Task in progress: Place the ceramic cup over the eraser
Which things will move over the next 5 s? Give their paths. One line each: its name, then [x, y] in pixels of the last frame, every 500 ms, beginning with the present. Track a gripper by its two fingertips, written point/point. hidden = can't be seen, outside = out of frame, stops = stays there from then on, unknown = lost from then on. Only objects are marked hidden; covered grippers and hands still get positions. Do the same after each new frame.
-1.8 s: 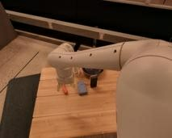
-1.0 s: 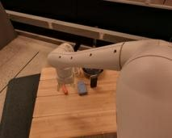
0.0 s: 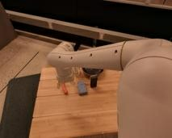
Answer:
robot's right gripper: [60, 89]/[77, 87] [54, 72]/[71, 66] [53, 69]/[69, 63] [57, 59]/[72, 53] [52, 62]/[67, 58] [54, 67]/[68, 63] [56, 66]/[69, 62] [57, 67]/[69, 62] [56, 66]/[68, 61] [57, 67]/[69, 62] [56, 68]/[68, 63]

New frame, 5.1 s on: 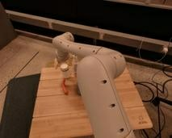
white ceramic cup: [65, 71] [65, 71] [65, 71] [65, 71] [65, 71] [63, 70] [56, 63] [59, 63] [66, 67] [75, 73] [84, 78]
robot's right gripper: [56, 69]/[68, 64] [59, 67]/[70, 61] [58, 67]/[69, 61] [59, 70]/[70, 65] [61, 72]/[68, 68] [63, 69]/[64, 68] [56, 62]/[56, 62] [58, 60]/[59, 59] [73, 68]/[74, 68] [84, 75]/[85, 75] [83, 75]/[84, 75]

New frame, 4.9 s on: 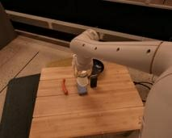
white ceramic cup: [83, 78] [90, 77] [97, 75] [98, 73] [95, 73] [94, 75] [93, 76] [94, 80] [94, 82] stops
robot's right gripper: [83, 75]/[84, 75] [90, 74]/[92, 74] [99, 71]/[100, 71] [99, 69]/[100, 69] [96, 70]/[97, 70] [95, 72]/[96, 71] [94, 73]/[95, 72] [95, 76]/[96, 76] [95, 80]/[96, 79] [95, 78]/[96, 78] [94, 79]/[95, 79]

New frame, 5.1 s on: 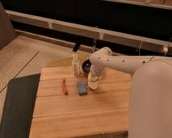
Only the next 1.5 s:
robot's right gripper: [94, 79]/[95, 79] [92, 80]/[98, 78] [88, 82]/[102, 77] [87, 82]/[103, 78]

